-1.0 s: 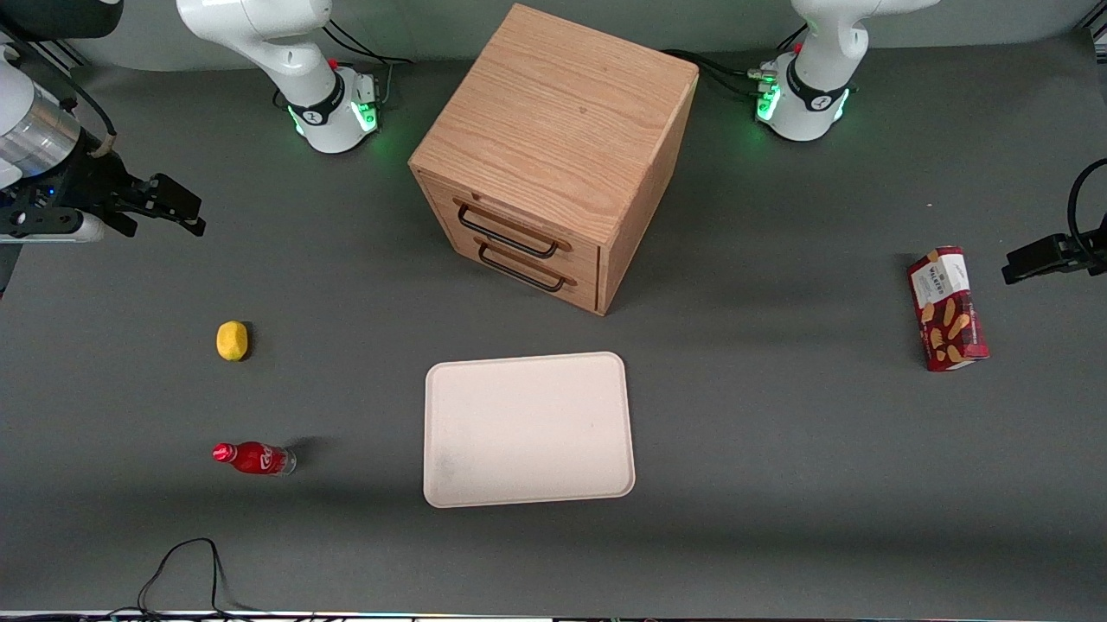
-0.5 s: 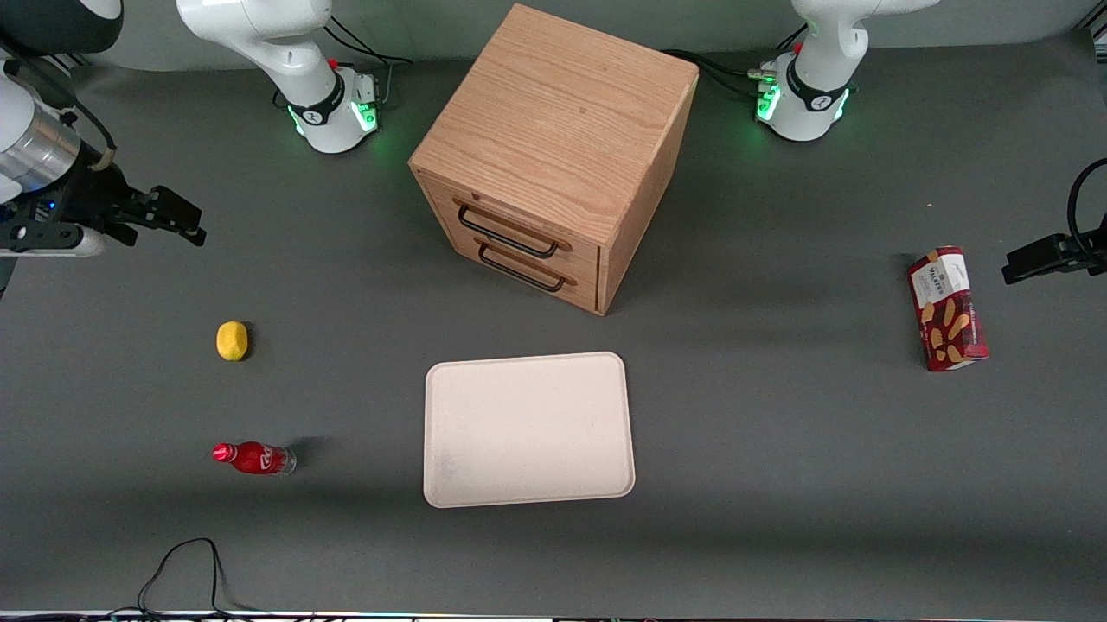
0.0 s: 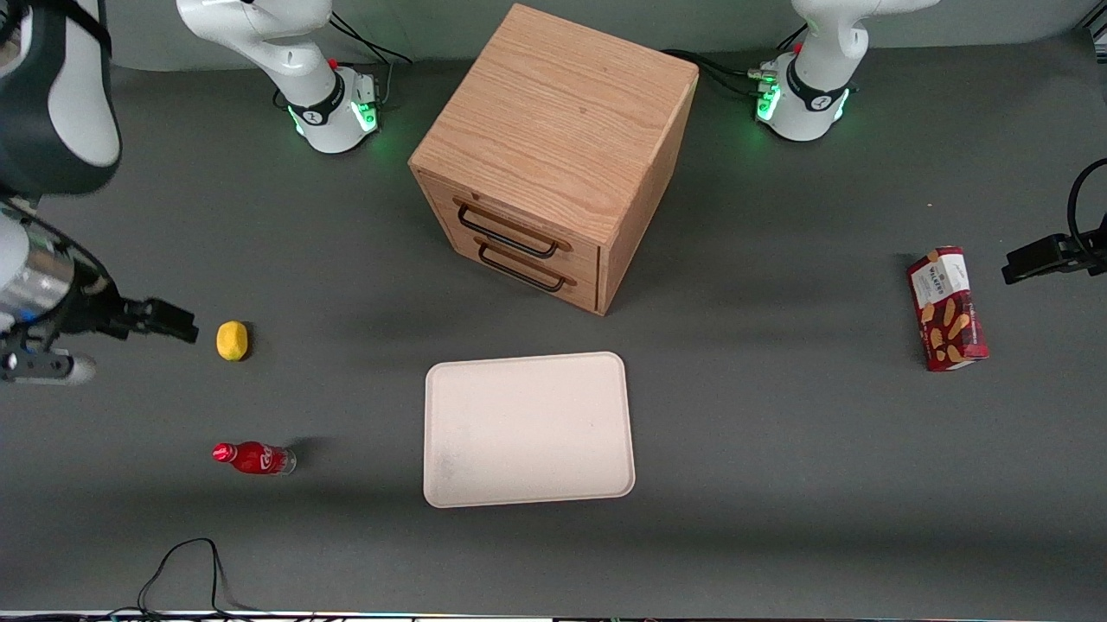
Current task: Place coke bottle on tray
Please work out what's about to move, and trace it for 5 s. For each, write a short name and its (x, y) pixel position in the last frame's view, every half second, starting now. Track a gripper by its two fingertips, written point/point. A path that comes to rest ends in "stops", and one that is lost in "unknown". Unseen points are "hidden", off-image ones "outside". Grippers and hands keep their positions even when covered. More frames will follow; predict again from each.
red coke bottle: (256, 458) (256, 458) (256, 458) (256, 458) (256, 458) (257, 450) (259, 434) (260, 419) (315, 416) (418, 426) (441, 440)
gripper: (129, 328)/(192, 331) (151, 400)/(211, 403) (172, 444)/(227, 444) (200, 456)/(252, 456) (219, 453)/(254, 453) (229, 455)/(247, 455) (210, 452)/(229, 451) (198, 408)/(220, 404) (305, 391)/(328, 385) (393, 420)/(414, 412) (431, 446)/(450, 439)

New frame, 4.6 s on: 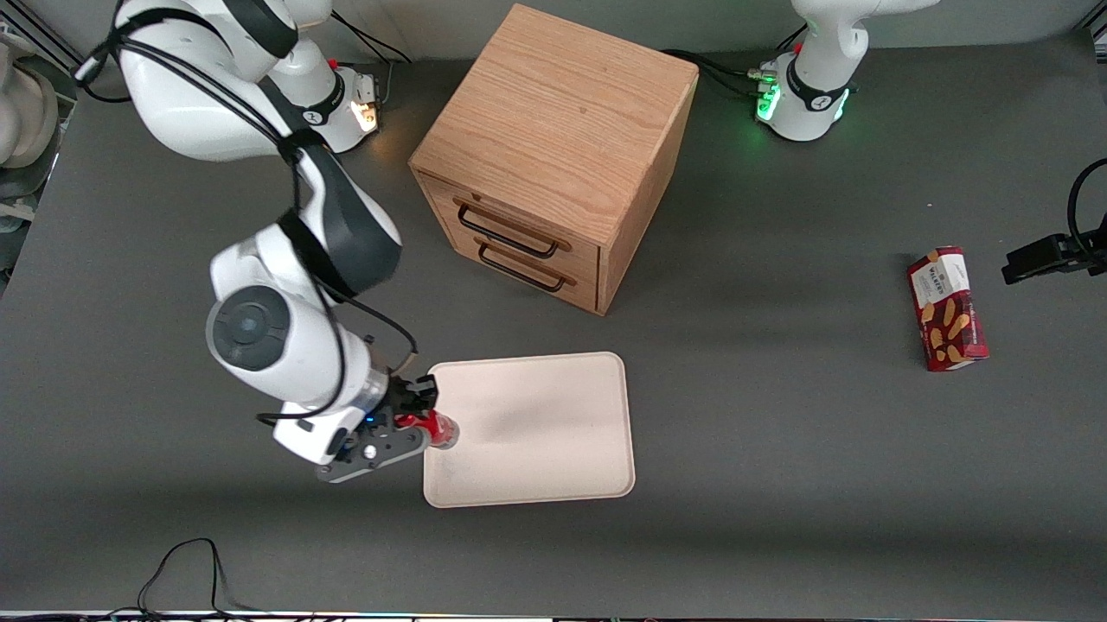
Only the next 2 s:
red coke bottle: (431, 427) (442, 442) (454, 458) stops
gripper: (402, 422)/(423, 415) (433, 448)/(451, 441) (432, 458)/(459, 450) (419, 463)/(472, 451) (367, 449)/(425, 439)

